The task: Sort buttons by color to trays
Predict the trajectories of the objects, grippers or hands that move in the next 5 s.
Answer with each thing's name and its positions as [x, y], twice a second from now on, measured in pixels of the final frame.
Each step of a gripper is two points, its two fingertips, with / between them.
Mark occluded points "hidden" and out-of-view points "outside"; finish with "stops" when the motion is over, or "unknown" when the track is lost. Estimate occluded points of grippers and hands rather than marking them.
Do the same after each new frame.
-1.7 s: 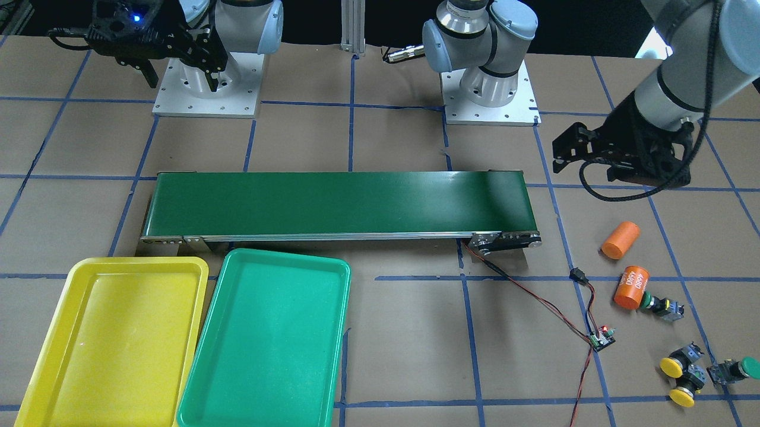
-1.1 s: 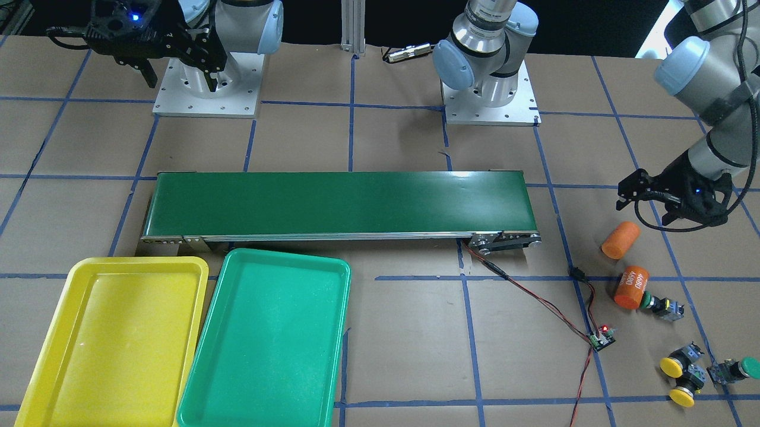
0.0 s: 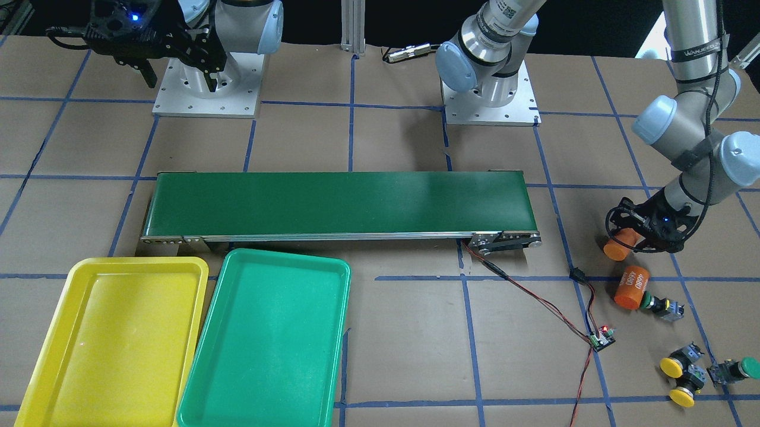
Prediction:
plain orange cylinder: [621, 242] [577, 218] [533, 193] [506, 184] [495, 189] [486, 191] [478, 191] [469, 191] [461, 191] [453, 191] [445, 191]
orange cylinder with white print: [631, 287] [631, 287] [631, 287] [631, 287] [631, 287] [631, 287] [631, 287] [631, 287] [634, 288] [628, 282] [581, 249]
robot's left gripper: [634, 250]/[608, 233] [621, 226]/[603, 213] [564, 201]/[547, 185] [508, 187]/[496, 170] [532, 196]/[506, 164] [611, 228]/[576, 197] [662, 263]/[623, 237] [655, 279]/[618, 257] [646, 282]/[614, 264] [647, 279]/[626, 268] [604, 238]/[586, 223]

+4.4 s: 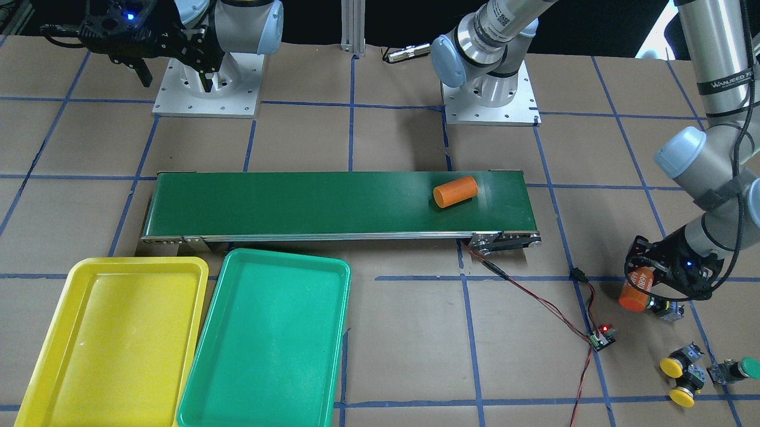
plain orange cylinder: [455, 191] [447, 191] [438, 192] [430, 192] [422, 192] [413, 192] [404, 192] [396, 192] [387, 192] [378, 192] [369, 193]
orange cylinder with white print: [636, 288] [589, 255] [542, 222] [494, 189] [483, 188] [473, 190] [464, 191] [456, 192] [448, 192] [439, 192] [430, 192]
green push button: [660, 306] [660, 306] [660, 306] [660, 306] [660, 306] [660, 306] [660, 306] [660, 306] [658, 302] [656, 298] [625, 272]
robot's left gripper: [646, 281]/[626, 270] [618, 244]/[598, 230] [550, 210]/[535, 192] [511, 193]/[499, 174] [555, 202]/[528, 169] [642, 254]/[617, 214] [691, 303]/[660, 265] [693, 311]/[653, 287] [680, 310]/[640, 296] [675, 307]/[637, 295] [649, 271]/[614, 262]
robot's right gripper: [208, 90]/[153, 84] [207, 89]/[151, 83] [206, 89]/[150, 84] [201, 91]/[146, 86] [199, 92]/[144, 86] [192, 93]/[137, 86] stops

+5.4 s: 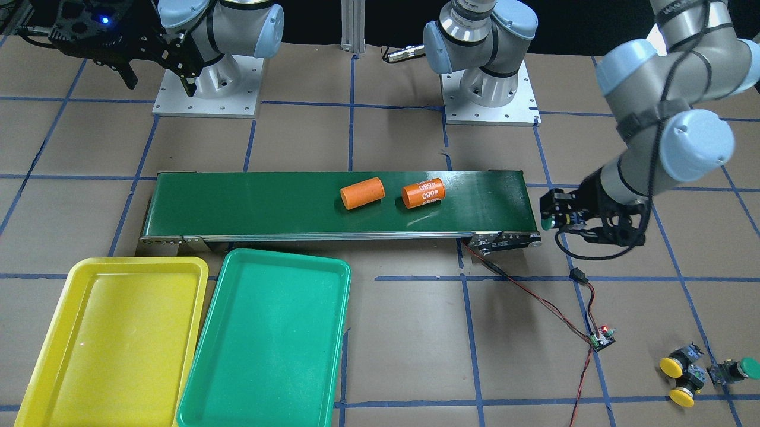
plain orange cylinder: [362, 193] [353, 193] [344, 193] [335, 193] [326, 193] [317, 193] [308, 193] [299, 193] [291, 193] [281, 193] [273, 193]
orange cylinder with white print: [423, 192] [414, 193] [406, 194] [397, 196] [389, 197] [381, 197] [372, 197] [363, 197] [354, 197] [345, 197] [337, 197]
green push button: [563, 221] [527, 208] [492, 195] [469, 186] [459, 183] [451, 183] [443, 183] [435, 183] [426, 183] [418, 183] [410, 183]
yellow push button: [680, 359] [680, 359] [680, 359] [680, 359] [680, 359] [680, 359] [680, 359] [681, 359] [683, 358] [678, 348] [638, 294]
robot's left gripper: [578, 218]/[544, 216] [510, 181]/[477, 182] [495, 177]/[460, 178] [561, 198]/[520, 205] [672, 268]/[634, 283] [711, 337]/[676, 355] [714, 352]/[682, 372] [707, 353]/[676, 372] [704, 350]/[673, 369] [691, 343]/[664, 359] [670, 295]/[642, 307]

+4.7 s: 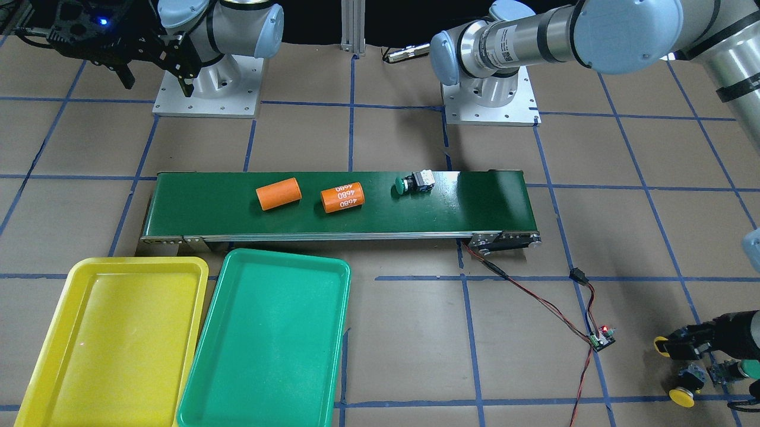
plain orange cylinder: [278, 193] [270, 193] [262, 193] [252, 193] [243, 193] [235, 193] [226, 193] [217, 193] [207, 193] [198, 193] [189, 193]
orange cylinder with white print: [342, 197] [334, 197] [326, 197] [317, 198] [308, 198] [299, 198] [290, 198] [281, 198] [272, 198] [263, 198] [255, 198]
green push button: [414, 183] [407, 183] [399, 183] [391, 183] [382, 183] [374, 183] [366, 184] [358, 184] [349, 184] [340, 184] [332, 184]
yellow push button: [676, 344] [615, 265] [563, 222] [514, 202] [471, 186] [462, 197] [453, 207] [444, 214] [436, 214] [427, 215] [419, 215]
robot's left gripper: [685, 333]/[659, 347] [646, 259]/[614, 268] [562, 189]/[523, 191] [515, 181]/[481, 182] [485, 185]/[452, 184] [495, 194]/[455, 194] [578, 223]/[536, 225] [706, 315]/[660, 320] outside/[727, 354] outside/[719, 367] [740, 369]/[719, 366]
robot's right gripper: [189, 94]/[134, 86] [188, 94]/[134, 86] [188, 93]/[134, 85] [189, 91]/[135, 83] [186, 93]/[134, 81] [180, 103]/[148, 74] [180, 108]/[157, 75] [196, 114]/[186, 78] [216, 120]/[208, 85] [233, 122]/[223, 87] [236, 130]/[226, 94]

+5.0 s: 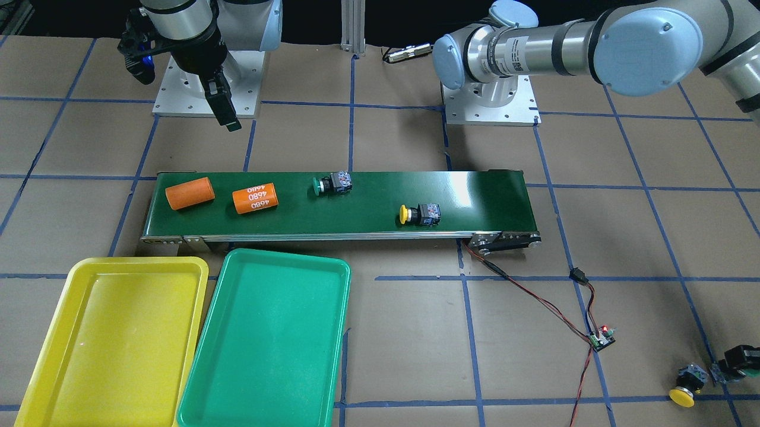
plain orange cylinder: [190, 193] [180, 193] [171, 193] [161, 193] [151, 193] [133, 209] [113, 228] [101, 240] stops
orange cylinder with white print: [255, 198] [246, 198] [236, 198] [227, 198] [217, 198] [208, 198] [198, 198] [189, 198] [179, 198] [169, 198] [160, 198]
green push button: [332, 184] [323, 184] [314, 184] [305, 184] [297, 184] [289, 185] [281, 186] [274, 194] [269, 215] [266, 245] [267, 286]
yellow push button: [419, 215] [411, 215] [402, 215] [393, 215] [384, 215] [374, 215] [365, 215] [356, 215] [347, 215] [338, 215] [328, 215]
green push button: [736, 369] [704, 319] [635, 280] [562, 242] [488, 204] [461, 199] [440, 199] [424, 199] [416, 199] [408, 199] [400, 199]
robot's left gripper: [743, 370]/[718, 367] [714, 327]/[700, 326] [604, 226]/[589, 225] [513, 195]/[498, 193] [488, 196]/[474, 194] [465, 197]/[434, 191] [444, 194]/[404, 187] [541, 231]/[501, 225] [683, 298]/[642, 306] [731, 358]/[699, 381] [718, 376]/[689, 401]
robot's right gripper: [235, 128]/[226, 93] [244, 150]/[238, 113] [268, 165]/[260, 131] [288, 182]/[277, 148] [293, 190]/[282, 156] [293, 196]/[283, 162] [294, 199]/[285, 167] [292, 193]/[287, 178] [287, 210]/[283, 195] [281, 261]/[277, 244] [272, 287]/[267, 260]

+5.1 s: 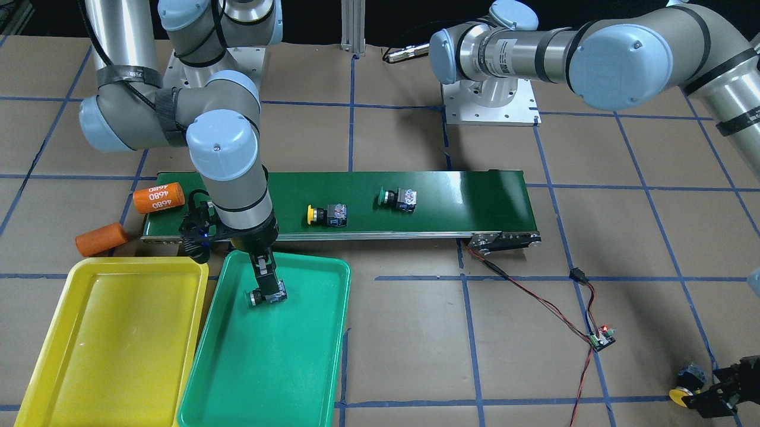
orange cylinder with white print: [158, 198] [146, 199] [128, 203] [109, 206] stops
yellow push button: [327, 215] [318, 215] [308, 215] [299, 216] [289, 216] [280, 217] [247, 232] [189, 263] [131, 294] [135, 304] [137, 307]
green push button: [398, 199] [389, 199] [380, 199] [371, 199] [363, 199] [354, 199] [346, 199] [337, 199] [329, 199] [320, 199] [312, 199]
yellow push button: [688, 385] [688, 385] [688, 385] [688, 385] [678, 377] [665, 365] [618, 331] [538, 272] [457, 213] [452, 212] [445, 208]
robot's left gripper: [715, 378]/[687, 402] [703, 379]/[677, 402] [704, 374]/[676, 397] [703, 372]/[675, 396] [699, 372]/[672, 395] [688, 364]/[663, 384] [633, 312]/[597, 327] [519, 235]/[477, 237] [476, 209]/[439, 202] [470, 202]/[436, 191] [487, 207]/[442, 194]
robot's right gripper: [272, 288]/[265, 255] [268, 251]/[259, 211] [289, 229]/[279, 190] [297, 223]/[286, 186] [299, 221]/[288, 184] [296, 215]/[290, 198] [272, 226]/[266, 210] [204, 248]/[197, 232] [147, 295]/[140, 279] [145, 304]/[131, 268] [153, 230]/[135, 194]

